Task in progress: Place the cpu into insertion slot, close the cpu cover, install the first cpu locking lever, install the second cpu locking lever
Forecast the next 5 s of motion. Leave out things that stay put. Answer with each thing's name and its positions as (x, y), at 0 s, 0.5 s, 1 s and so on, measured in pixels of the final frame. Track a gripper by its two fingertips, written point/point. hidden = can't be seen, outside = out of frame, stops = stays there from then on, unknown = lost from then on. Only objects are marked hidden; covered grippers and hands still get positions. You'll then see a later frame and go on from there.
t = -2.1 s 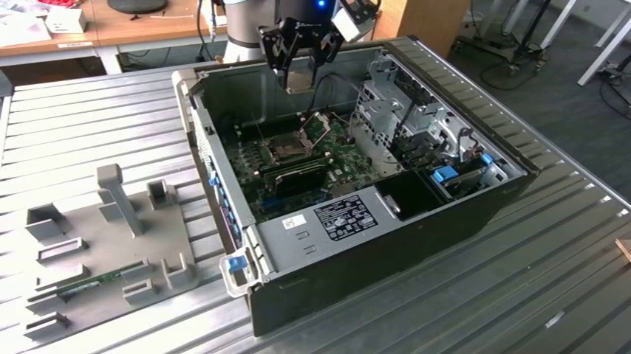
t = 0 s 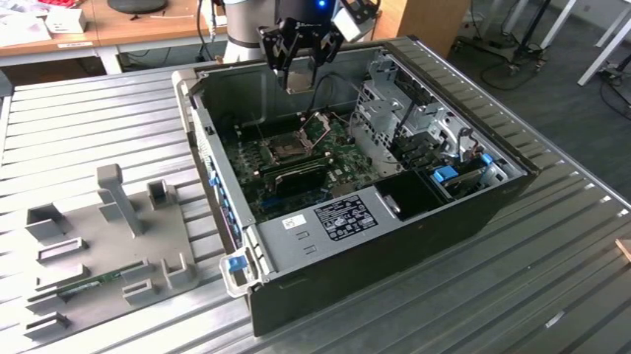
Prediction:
silver CPU chip: (299, 83) (299, 83) (299, 84) (299, 86) (298, 90) (298, 94) (298, 95) (297, 98) stops
gripper: (308, 82)/(285, 87) (308, 82)/(285, 87) (308, 83)/(285, 87) (307, 86)/(285, 90) (307, 90)/(284, 95) (307, 94)/(284, 99) (307, 94)/(284, 99) (306, 97)/(284, 102) stops

